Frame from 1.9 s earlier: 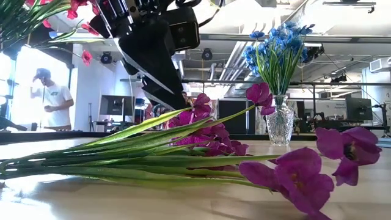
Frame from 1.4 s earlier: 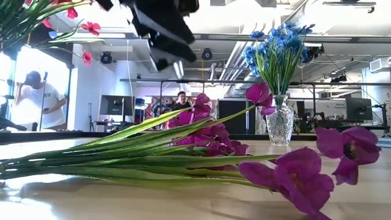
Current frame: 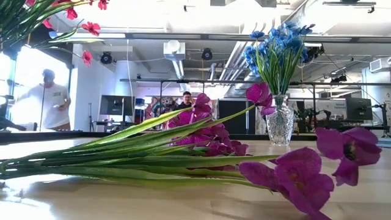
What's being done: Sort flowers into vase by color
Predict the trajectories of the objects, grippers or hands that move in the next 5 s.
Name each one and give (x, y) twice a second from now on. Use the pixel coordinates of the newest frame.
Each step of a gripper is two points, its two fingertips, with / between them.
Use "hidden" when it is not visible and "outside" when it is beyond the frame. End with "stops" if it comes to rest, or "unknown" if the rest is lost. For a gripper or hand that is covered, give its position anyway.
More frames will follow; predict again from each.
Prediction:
purple flower bunch: (195, 154) (195, 154) (195, 154) (195, 154) (195, 154) (195, 154) (195, 153) (195, 147) (195, 141) (191, 137) (189, 137)
robot's left gripper: outside (189, 71)/(191, 65) (178, 110)/(177, 102) (173, 86)/(173, 78) (153, 64)/(151, 57) (144, 68)/(141, 61) (136, 75)/(134, 70) (136, 75)/(134, 70) (139, 74)/(138, 69) (144, 74)/(143, 68) (151, 106)/(151, 101)
robot's right gripper: outside outside outside outside outside (185, 38)/(185, 48) (189, 96)/(184, 103) (215, 122)/(215, 122) (219, 91)/(219, 91) (199, 84)/(205, 85) (184, 62)/(198, 67)

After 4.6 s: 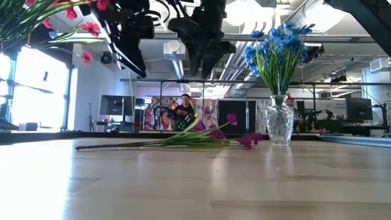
purple flower bunch: (189, 137) (189, 137) (189, 137) (193, 135) (196, 64) (151, 18) hidden hidden hidden hidden hidden
robot's left gripper: (145, 76)/(145, 70) (154, 115)/(155, 111) (163, 145)/(165, 142) (165, 147)/(165, 147) (172, 81)/(172, 81) outside outside outside outside outside outside
robot's right gripper: (196, 82)/(205, 84) (185, 58)/(198, 64) (188, 49)/(201, 54) (187, 44)/(200, 51) outside outside outside outside outside outside outside

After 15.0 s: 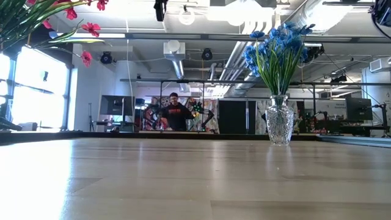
robot's left gripper: outside outside outside outside outside outside outside (190, 19)/(192, 12) (188, 24)/(190, 18) (190, 15)/(191, 9) (189, 8)/(190, 2)
robot's right gripper: outside outside outside outside outside outside outside outside (387, 7)/(376, 40) outside/(348, 10) outside

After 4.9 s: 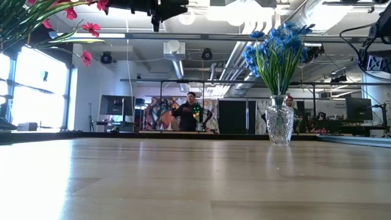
robot's left gripper: (189, 11)/(190, 5) (187, 6)/(188, 1) (188, 3)/outside outside outside (161, 16)/(161, 16) (160, 21)/(160, 21) (157, 12)/(157, 12) (157, 19)/(157, 19) (154, 24)/(154, 24) (149, 35)/(149, 35)
robot's right gripper: outside outside outside outside outside outside outside (323, 4)/(323, 4) (311, 3)/(311, 3) (326, 9)/(326, 9) (320, 21)/(320, 21)

